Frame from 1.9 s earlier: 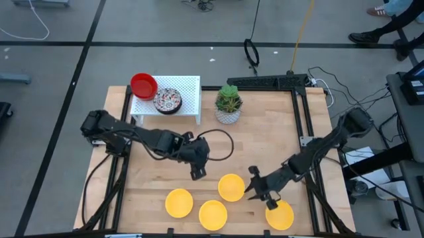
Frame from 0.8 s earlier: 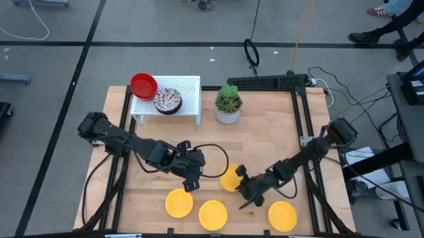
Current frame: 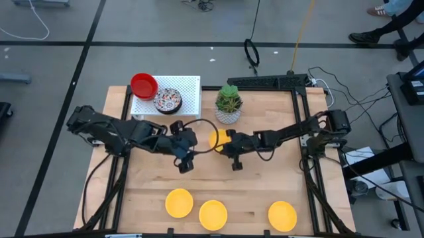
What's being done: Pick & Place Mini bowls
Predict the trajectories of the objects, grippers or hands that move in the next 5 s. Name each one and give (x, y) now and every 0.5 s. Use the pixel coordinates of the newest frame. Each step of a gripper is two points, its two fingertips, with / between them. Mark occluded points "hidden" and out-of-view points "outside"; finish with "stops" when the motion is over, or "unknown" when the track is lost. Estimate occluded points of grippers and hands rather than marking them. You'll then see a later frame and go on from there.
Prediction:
yellow mini bowl: (221, 141) (214, 140) (212, 140) (212, 140) (212, 140) (212, 140) (212, 141) (212, 140) (217, 135) (207, 86) hidden
robot's left gripper: (197, 141)/(199, 152) (197, 128)/(201, 139) (196, 128)/(200, 138) (193, 128)/(196, 138) (197, 136)/(199, 146) (210, 141)/(212, 151) (211, 145)/(212, 155) (211, 151)/(211, 153) (218, 148)/(218, 148) (212, 98)/(213, 99) (203, 87)/(203, 87)
robot's right gripper: (218, 152)/(218, 152) (211, 147)/(211, 146) (207, 150)/(207, 150) (209, 152)/(210, 145) (240, 161)/(239, 154) (252, 161)/(252, 155) stops

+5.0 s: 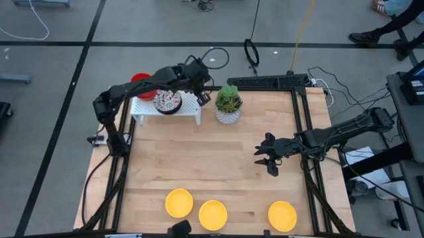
robot's left gripper: (203, 87)/(203, 87) (198, 88)/(198, 88) (194, 90)/(195, 91) (195, 91)/(196, 92) (193, 88)/(196, 92) (191, 81)/(197, 89) (203, 102)/(207, 111) (205, 151)/(207, 162) (180, 180)/(185, 189) (169, 187)/(174, 196) (169, 180)/(172, 190)

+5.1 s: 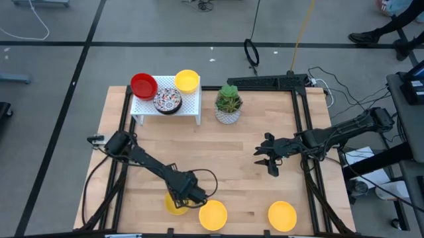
yellow mini bowl: (178, 201) (182, 191) (195, 159) (207, 127) (205, 92) (192, 74) (188, 77) (184, 78) stops
robot's left gripper: (169, 181)/(173, 191) (173, 186)/(174, 189) (184, 158)/(185, 158) (202, 119)/(202, 120) (198, 80)/(199, 81) (185, 67)/(185, 67) (180, 69)/(180, 69) (175, 72)/(176, 72) (173, 71)/(176, 72) (172, 69)/(178, 73) (170, 64)/(178, 69)

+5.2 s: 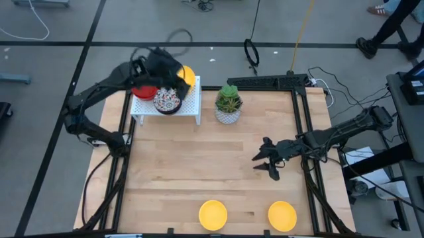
yellow mini bowl: (213, 215) (213, 215) (214, 216) (216, 219) (216, 219) (216, 219) (213, 215) (212, 193) (207, 131) (190, 81) (182, 73)
robot's left gripper: (184, 80)/(190, 85) (202, 140)/(205, 149) (204, 181)/(207, 190) (208, 194)/(209, 203) (210, 197)/(211, 206) (210, 201)/(211, 211) (209, 203)/(209, 204) (211, 186)/(211, 187) (208, 116)/(208, 118) (181, 67)/(182, 68) (163, 58)/(164, 59)
robot's right gripper: (253, 167)/(252, 160) (258, 179)/(256, 172) (258, 180)/(256, 172) (258, 180)/(256, 172) (258, 180)/(256, 172) (258, 180)/(256, 172) (258, 179)/(256, 172) (258, 179)/(256, 172) (259, 179)/(256, 172) (258, 177)/(255, 170) (255, 171)/(253, 163)

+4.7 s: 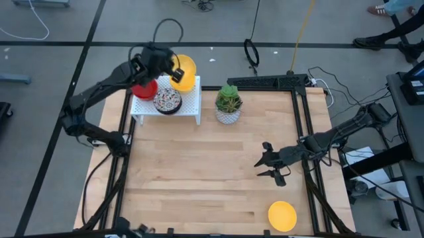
yellow mini bowl: (182, 68) (183, 76) (183, 81) stops
yellow mini bowl: (282, 216) (282, 216) (282, 216) (282, 216) (282, 216) (282, 216) (282, 216) (282, 216) (277, 209) (257, 190) (237, 174)
robot's left gripper: (172, 59)/(173, 60) (162, 62)/(163, 62) (170, 65)/(171, 66) (170, 74)/(171, 75) (190, 90)/(190, 91) (199, 116)/(200, 117) (201, 127)/(201, 128) (201, 133)/(201, 135) (201, 135)/(201, 136) (200, 135)/(201, 136) (200, 139)/(200, 140)
robot's right gripper: (257, 175)/(254, 167) (254, 170)/(252, 162) (254, 170)/(252, 162) (254, 170)/(252, 162) (256, 175)/(254, 167) (269, 196)/(267, 188) (278, 208)/(276, 201) (277, 206)/(276, 199) (274, 201)/(274, 201) (251, 179)/(251, 179) (231, 162)/(231, 162)

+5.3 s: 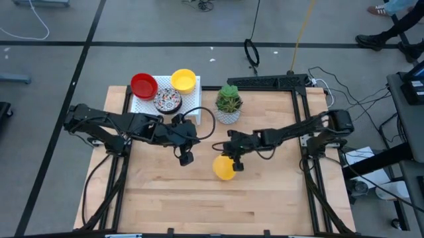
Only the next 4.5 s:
yellow mini bowl: (225, 167) (211, 155) (211, 155) (211, 155) (211, 155) (211, 155) (211, 155) (207, 137) (200, 108) (187, 75)
robot's left gripper: (200, 140)/(200, 141) (199, 145)/(199, 146) (199, 146)/(199, 148) (200, 144)/(201, 146) (208, 149)/(209, 157) (213, 161)/(212, 171) (211, 164)/(211, 169) (211, 164)/(211, 164) (208, 125)/(208, 125) (195, 88)/(195, 88)
robot's right gripper: (220, 154)/(220, 154) (208, 142)/(208, 142) (207, 144)/(207, 139) (218, 146)/(218, 139) (245, 156)/(245, 149) (252, 158)/(252, 151) (252, 158)/(252, 151) (253, 158)/(252, 151) (257, 154)/(257, 147) (262, 152)/(261, 145)

